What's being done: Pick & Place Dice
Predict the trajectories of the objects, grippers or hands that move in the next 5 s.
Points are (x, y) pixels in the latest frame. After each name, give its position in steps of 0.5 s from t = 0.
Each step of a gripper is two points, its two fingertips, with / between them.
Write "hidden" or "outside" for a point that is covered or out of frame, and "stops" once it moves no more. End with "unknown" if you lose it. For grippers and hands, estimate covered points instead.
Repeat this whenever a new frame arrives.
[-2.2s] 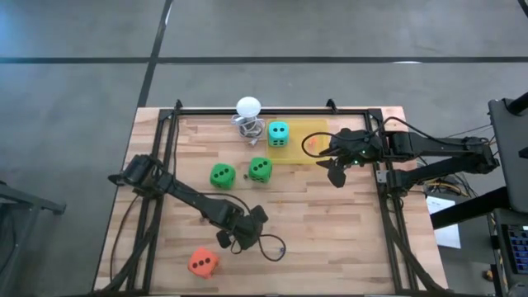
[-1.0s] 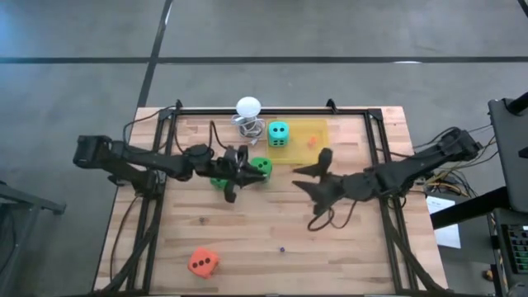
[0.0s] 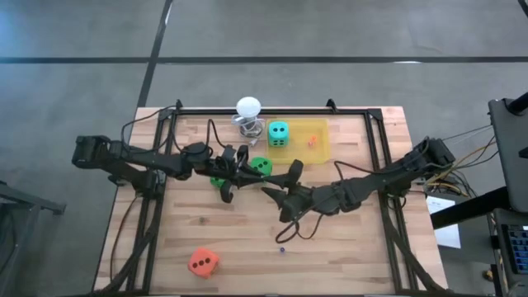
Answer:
tiny reddish die: (264, 177) (265, 177) (265, 177) (265, 177) (265, 177) (265, 177) (265, 177) (265, 177) (274, 164) (288, 143) hidden
robot's left gripper: (264, 178)/(263, 180) (264, 179)/(263, 181) (264, 179)/(263, 181) (264, 179)/(263, 181) (264, 178)/(263, 180) (265, 178)/(264, 180) (265, 178)/(264, 179) (265, 176)/(264, 180) (261, 169)/(260, 174) (246, 171)/(245, 176) (241, 177)/(240, 182)
robot's right gripper: (262, 186)/(263, 177) (261, 180)/(263, 171) (262, 178)/(262, 174) (262, 179)/(263, 174) (262, 181)/(263, 176) (262, 181)/(263, 177) (263, 180)/(263, 178) (263, 179)/(264, 177) (267, 178)/(268, 176) (289, 145)/(290, 143) (297, 128)/(298, 126)

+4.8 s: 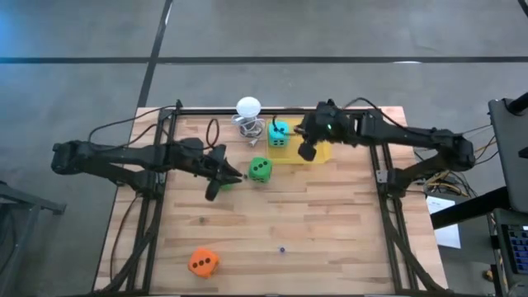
robot's right gripper: (296, 130)/(297, 128) (297, 135)/(298, 134) (300, 145)/(301, 143) (303, 147)/(305, 141) (294, 150)/(293, 142) (281, 170)/(275, 160) (273, 175)/(265, 166) (270, 176)/(261, 167) (264, 176)/(257, 169) (261, 173)/(260, 171) (262, 173)/(261, 172)

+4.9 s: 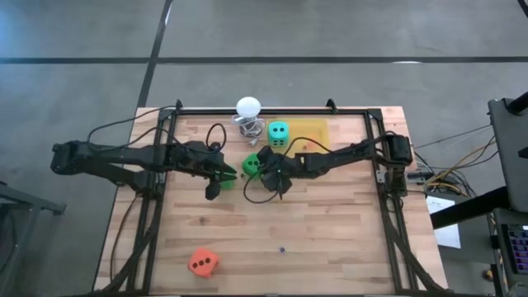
large green die: (254, 166) (259, 165) (267, 153) (282, 145) (296, 136) (307, 130) (301, 131) stops
robot's right gripper: (262, 174)/(261, 173) (264, 169)/(264, 169) (272, 157)/(272, 157) (288, 148)/(288, 148) (305, 136)/(305, 135) (306, 130)/(306, 130) (300, 134)/(300, 134) (299, 132)/(299, 132) (301, 140)/(302, 133) (297, 168)/(297, 160) (288, 199)/(287, 192)

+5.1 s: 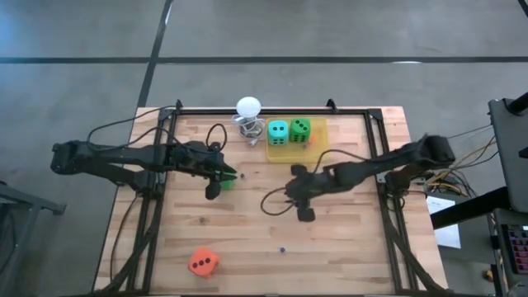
robot's right gripper: (285, 202)/(285, 195) (281, 205)/(281, 199) (280, 206)/(280, 199) (279, 206)/(279, 200) (280, 205)/(280, 203) (283, 200)/(283, 198) (297, 165)/(297, 163) (309, 143)/(310, 142) (306, 146)/(307, 145) (308, 145)/(308, 144) (306, 150)/(310, 142)

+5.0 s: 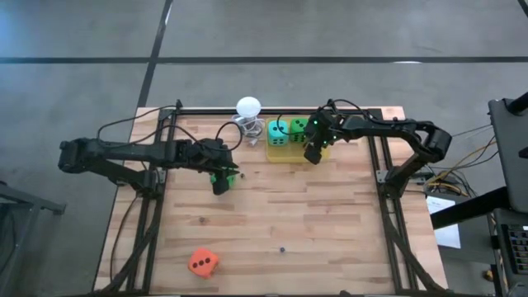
robot's left gripper: (238, 168)/(239, 173) (238, 168)/(239, 173) (238, 168)/(239, 173) (238, 170)/(239, 174) (238, 170)/(239, 174) (238, 169)/(239, 174) (240, 172)/(240, 177) (245, 169)/(243, 174) (243, 170)/(241, 174) (245, 171)/(243, 176) (249, 165)/(249, 173)
robot's right gripper: (306, 150)/(310, 142) (307, 148)/(311, 141) (309, 149)/(314, 142) (303, 148)/(310, 140) (304, 153)/(311, 144) (305, 149)/(312, 140) (307, 149)/(313, 139) (324, 167)/(327, 156) stops

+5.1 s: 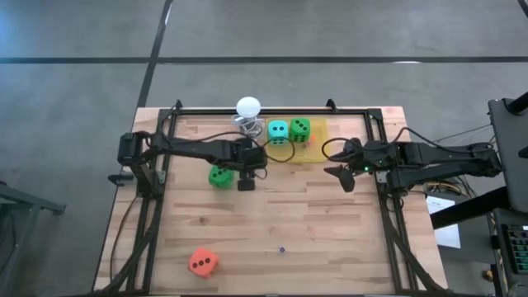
robot's left gripper: (252, 162)/(253, 170) (247, 163)/(246, 178) (247, 168)/(242, 183) (246, 170)/(241, 183) (245, 170)/(241, 183) (243, 174)/(240, 183) (242, 177)/(240, 181) (244, 177)/(243, 180) (263, 162)/(263, 165) (269, 146)/(270, 149) (272, 149)/(272, 151)

